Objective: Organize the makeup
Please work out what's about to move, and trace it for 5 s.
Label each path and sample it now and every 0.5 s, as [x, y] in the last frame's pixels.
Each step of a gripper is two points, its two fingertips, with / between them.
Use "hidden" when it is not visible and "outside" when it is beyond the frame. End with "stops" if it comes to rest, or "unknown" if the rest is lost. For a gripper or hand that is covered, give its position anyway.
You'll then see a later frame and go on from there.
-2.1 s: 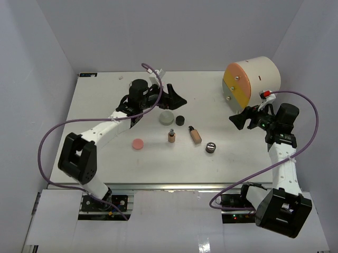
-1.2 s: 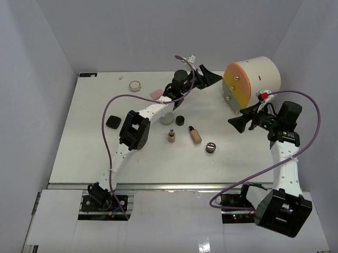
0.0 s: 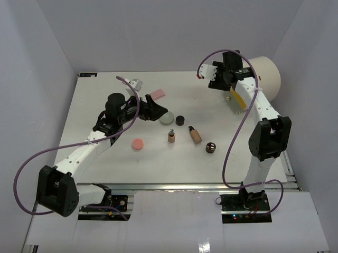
robot's left gripper: [156, 107]/[167, 110] [152, 111]/[164, 115] [152, 112]/[164, 116] [152, 112]/[164, 116] [152, 112]/[164, 116] [151, 111]/[164, 116] [151, 111]/[163, 115] [151, 111]/[163, 115] [151, 111]/[163, 115] [148, 112]/[161, 117] [143, 115]/[157, 120]
robot's right gripper: [223, 85]/[226, 71] [237, 83]/[234, 72] [237, 82]/[235, 74] [236, 81]/[235, 77] [211, 88]/[209, 84] [216, 86]/[216, 82] [224, 85]/[223, 79] [223, 89]/[222, 75] [212, 89]/[215, 72] [198, 137]/[206, 127] [204, 151]/[214, 141]

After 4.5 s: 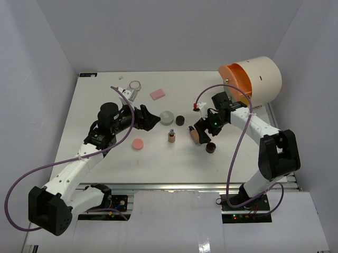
dark jar with glossy lid: [211, 148] [211, 148] [211, 148] [211, 145] [212, 127] [243, 84] [244, 82] [241, 89] stops
robot's left gripper: [147, 113]/[160, 118] [143, 115]/[157, 120] [143, 115]/[157, 120] [143, 115]/[157, 120] [143, 115]/[157, 120] [143, 115]/[157, 120] [143, 115]/[157, 120] [143, 116]/[157, 121] [144, 117]/[157, 122] [152, 124]/[162, 125] [143, 126]/[155, 128]
robot's right gripper: [200, 142]/[209, 132] [205, 151]/[214, 142] [207, 147]/[213, 141] [209, 147]/[214, 141] [209, 120]/[214, 112] [244, 77]/[253, 72] [242, 75]/[251, 71] [239, 77]/[252, 71] [219, 105]/[226, 96] [196, 131]/[202, 122] [179, 122]/[188, 113]

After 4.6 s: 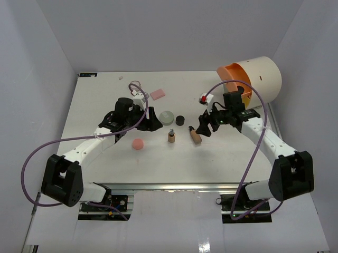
small black round jar: [180, 121] [180, 121] [180, 121] [196, 103] [230, 69] [237, 73] [233, 77] hidden hidden hidden hidden
robot's left gripper: [152, 124]/[162, 125] [143, 126]/[155, 128] [142, 124]/[155, 127] [142, 124]/[155, 127] [143, 123]/[155, 127] [144, 124]/[156, 127] stops
robot's right gripper: [196, 131]/[202, 122] [179, 122]/[188, 113] [177, 123]/[183, 117] [182, 116]/[187, 110] [235, 60]/[244, 54] [235, 68]/[244, 64] [232, 69]/[244, 63] [207, 80]/[208, 80] [213, 95]/[218, 91] [227, 92]/[239, 84] [220, 95]/[231, 87]

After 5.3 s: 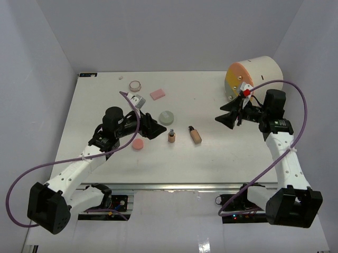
yellow drawer: [238, 90] [238, 90] [238, 90] [238, 90] hidden hidden hidden hidden hidden [229, 90] [229, 90]
robot's left gripper: [158, 121]/[167, 128] [180, 112]/[190, 118] [149, 129]/[162, 137] stops
robot's right gripper: [215, 117]/[220, 107] [226, 102]/[234, 91] [216, 101]/[213, 87] [229, 93]/[223, 81] [235, 93]/[230, 81] [237, 92]/[234, 83] [236, 90]/[235, 87] [224, 93]/[223, 89] [219, 94]/[218, 89] [213, 98]/[212, 87] [194, 116]/[201, 105]

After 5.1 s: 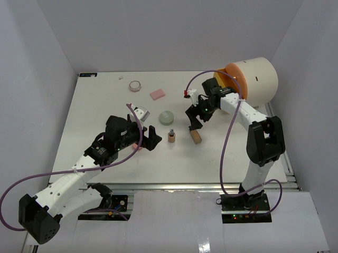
tan foundation bottle with black cap: [195, 135] [195, 135] [196, 135] [196, 135] hidden [226, 83] [230, 87] stops
robot's left gripper: [148, 129]/[161, 138] [147, 128]/[161, 138] [147, 128]/[161, 137] [147, 128]/[161, 137] [147, 128]/[161, 137] [147, 128]/[161, 137] [147, 128]/[161, 137] [157, 135]/[169, 144] [161, 131]/[172, 139] [170, 128]/[177, 134] [172, 131]/[177, 134]
robot's right gripper: [193, 128]/[200, 119] [189, 134]/[201, 127] [190, 137]/[200, 131] [194, 134]/[199, 130] [219, 81]/[225, 77] [221, 80]/[229, 76] [219, 79]/[231, 72] [201, 131]/[206, 116] [203, 136]/[207, 116] stops

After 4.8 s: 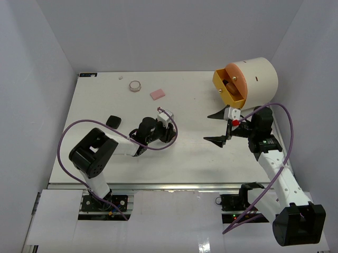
small tan pump bottle: [172, 135] [179, 130] [183, 129] [185, 126] [186, 123] [187, 123] [194, 119] hidden hidden hidden hidden
robot's left gripper: [171, 129]/[176, 133] [178, 126]/[183, 128] [182, 127]/[186, 127] [185, 124]/[188, 124] [186, 122]/[190, 122] [185, 121]/[191, 120] [159, 102]/[168, 101] [148, 117]/[160, 121] stops
robot's right gripper: [203, 136]/[207, 117] [199, 130]/[206, 115] [188, 129]/[197, 117] [185, 129]/[193, 119] [184, 131]/[190, 124] [186, 130]/[189, 125] [197, 122]/[202, 117] [227, 89]/[234, 84] [229, 92]/[239, 85] [223, 95]/[231, 88] [210, 101]/[211, 101]

